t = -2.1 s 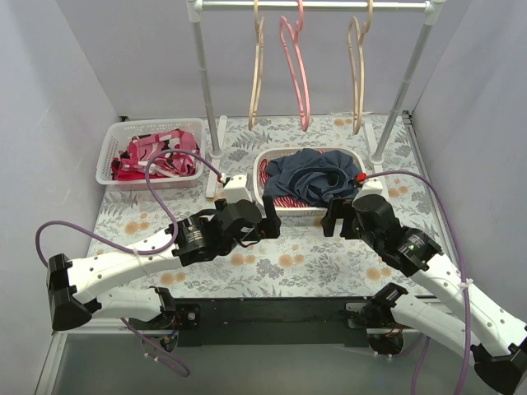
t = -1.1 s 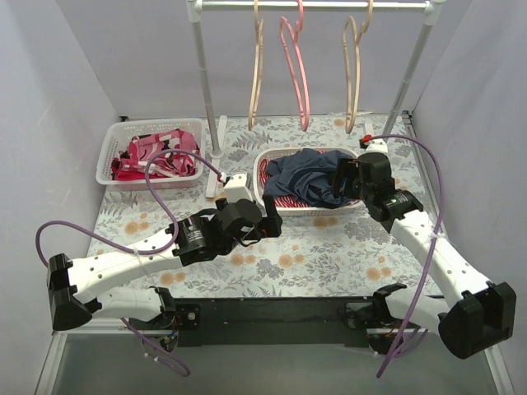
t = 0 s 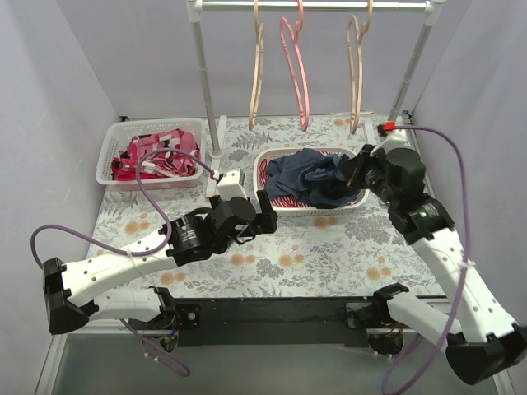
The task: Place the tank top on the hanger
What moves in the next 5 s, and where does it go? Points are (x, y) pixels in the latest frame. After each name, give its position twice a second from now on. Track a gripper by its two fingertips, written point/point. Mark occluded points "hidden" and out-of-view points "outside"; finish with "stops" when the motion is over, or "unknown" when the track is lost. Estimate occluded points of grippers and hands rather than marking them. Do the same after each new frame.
navy blue tank top: (313, 177) (327, 171) (336, 179) (321, 210) (298, 238) (298, 235) (298, 234) (292, 219) (273, 182) (270, 185) (272, 192)
robot's left gripper: (244, 216)/(276, 214) (240, 198)/(273, 195) (226, 177)/(260, 174) (222, 193)/(255, 189) (228, 238)/(253, 235) (257, 262)/(271, 263) (268, 271)/(271, 271) (259, 220)/(261, 219) (207, 110)/(209, 110) (248, 186)/(250, 185) (175, 105)/(176, 105)
robot's right gripper: (342, 164)/(342, 164) (367, 123)/(367, 123) (393, 86)/(393, 86) (265, 219)/(265, 219) (275, 224)/(292, 220) (310, 257)/(325, 256) (305, 265)/(318, 265) (308, 226)/(308, 226) (347, 103)/(347, 103) (321, 184)/(321, 184) (395, 107)/(395, 107)

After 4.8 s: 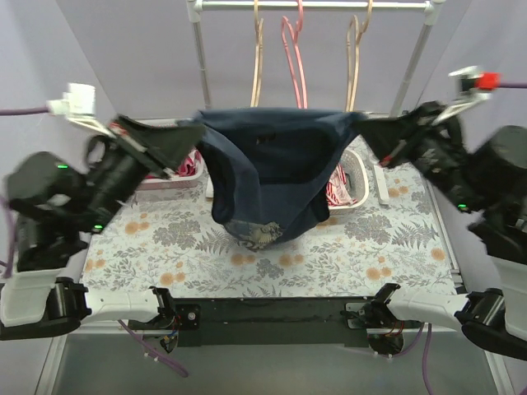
navy blue tank top: (272, 170) (273, 225) (269, 247) (271, 236) stops
robot's left gripper: (207, 125)/(208, 125) (253, 165)/(255, 165) (229, 219)/(231, 218) (235, 181)/(239, 179) (226, 188)/(243, 177) (210, 106)/(228, 100) (245, 69)/(269, 67) (245, 74)/(260, 73) (246, 76)/(259, 76) (253, 80)/(260, 80) (255, 82)/(258, 82)
robot's right gripper: (356, 120)/(356, 120) (325, 158)/(325, 158) (322, 212)/(322, 212) (309, 176)/(309, 176) (313, 188)/(327, 189) (322, 199)/(335, 199) (323, 202)/(336, 202) stops

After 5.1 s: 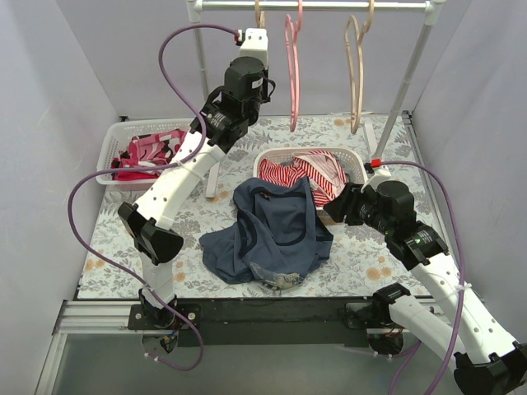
beige plastic hanger: (257, 64) (246, 61) (237, 82) (235, 160) (242, 193) (245, 205) (247, 215) (244, 212) (239, 205) (241, 213) (243, 221)
robot's left gripper: (255, 78)/(258, 78) (243, 78)/(246, 78) (231, 106)/(234, 107) (215, 177)/(218, 178) (221, 212)/(223, 214) (223, 223)/(225, 225) (225, 231)/(227, 233) (223, 226)/(226, 227) (219, 220)/(222, 222) (219, 226)/(221, 227) (218, 235)/(220, 237)
robot's right gripper: (325, 205)/(337, 205) (325, 205)/(338, 205) (326, 207)/(339, 206) (322, 216)/(332, 215) (309, 208)/(320, 207) (317, 209)/(317, 209) (338, 210)/(338, 210) (323, 206)/(332, 205) (307, 204)/(316, 200) (314, 203)/(314, 203) (312, 184)/(312, 184)

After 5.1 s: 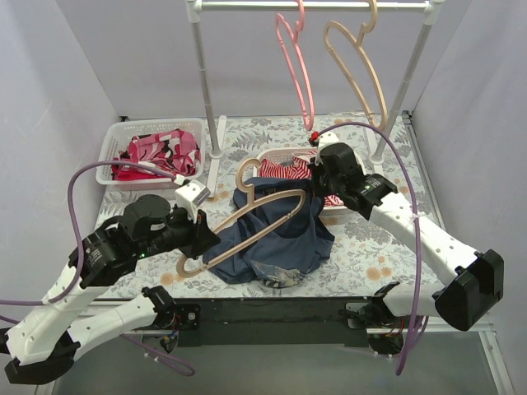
beige plastic hanger: (244, 223) (262, 224) (284, 224) (299, 221) (306, 221) (310, 222) (314, 223) (318, 225) (318, 223) (326, 215) (339, 203)
robot's left gripper: (219, 238)/(221, 239) (237, 236)/(238, 237) (257, 237)/(259, 238) (275, 234)/(277, 236) (283, 232)/(284, 234) (285, 234)/(286, 236) (269, 209)/(288, 217) (238, 216)/(249, 212) (241, 218)/(251, 213) (248, 220)/(249, 219) (249, 205)/(250, 205)
robot's right gripper: (312, 183)/(312, 183) (306, 186)/(306, 186) (313, 192)/(314, 192) (318, 204)/(335, 196) (308, 199)/(322, 193) (312, 200)/(316, 198) (318, 200)/(321, 199) (322, 202)/(325, 201) (322, 202)/(325, 201) (329, 195)/(332, 195) (338, 186)/(342, 186)

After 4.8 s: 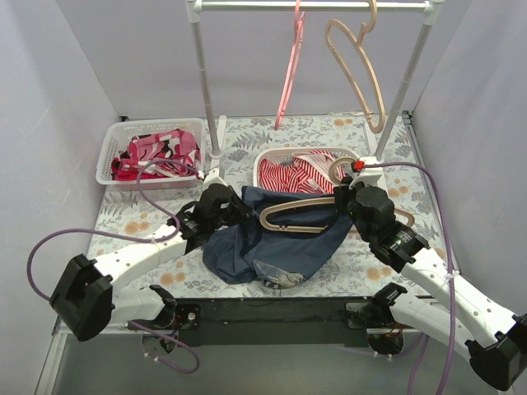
navy blue tank top: (276, 236) (278, 238) (278, 238) (274, 239) (273, 243) (272, 248) stops
beige plastic hanger: (337, 205) (343, 198) (341, 198) (326, 203) (320, 205) (316, 212) (315, 210) (316, 210) (322, 205) stops
robot's left gripper: (249, 209)/(250, 209) (251, 210)/(252, 210) (257, 214)/(258, 214) (267, 187)/(268, 187) (245, 200)/(261, 201) (250, 208)/(258, 210) (258, 212)/(268, 215) (271, 205)/(273, 205) (267, 196)/(280, 201) (263, 202)/(275, 206) (265, 201)/(274, 204)
robot's right gripper: (337, 187)/(341, 187) (342, 179)/(346, 178) (342, 175)/(346, 175) (323, 184)/(327, 184) (321, 184)/(325, 183) (317, 192)/(320, 192) (315, 190)/(318, 189) (314, 190)/(318, 190) (323, 186)/(326, 186) stops

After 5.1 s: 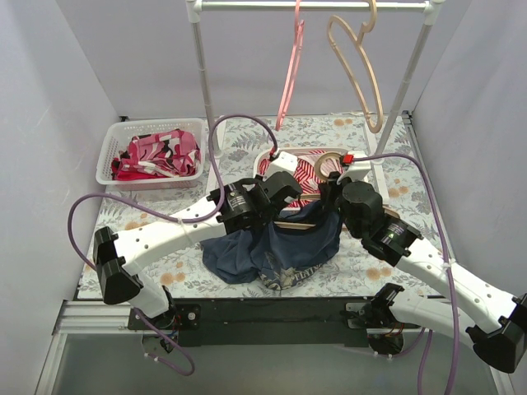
navy blue tank top: (273, 248) (273, 247) (276, 233) (296, 201) (313, 211) (307, 236) (308, 236) (308, 236) (308, 237) (308, 240) (308, 243)
beige plastic hanger: (321, 202) (321, 200) (328, 167) (343, 132) (346, 152) (309, 188) (307, 189) (308, 189) (310, 189) (306, 192) (301, 196)
robot's left gripper: (268, 201)/(270, 202) (287, 190)/(289, 191) (279, 155)/(305, 166) (214, 86)/(237, 100) (225, 111)/(250, 126) (286, 165)/(301, 179) (291, 186)/(303, 199) (277, 192)/(291, 207) (284, 205)/(287, 208) (280, 210)/(283, 213) (273, 213)/(276, 215)
robot's right gripper: (321, 184)/(325, 183) (318, 181)/(322, 181) (324, 144)/(328, 143) (375, 60)/(380, 58) (324, 139)/(328, 137) (309, 158)/(312, 155) (307, 163)/(310, 160) (308, 162)/(312, 160) (309, 163)/(313, 161) (303, 167)/(307, 165) (294, 172)/(299, 168)

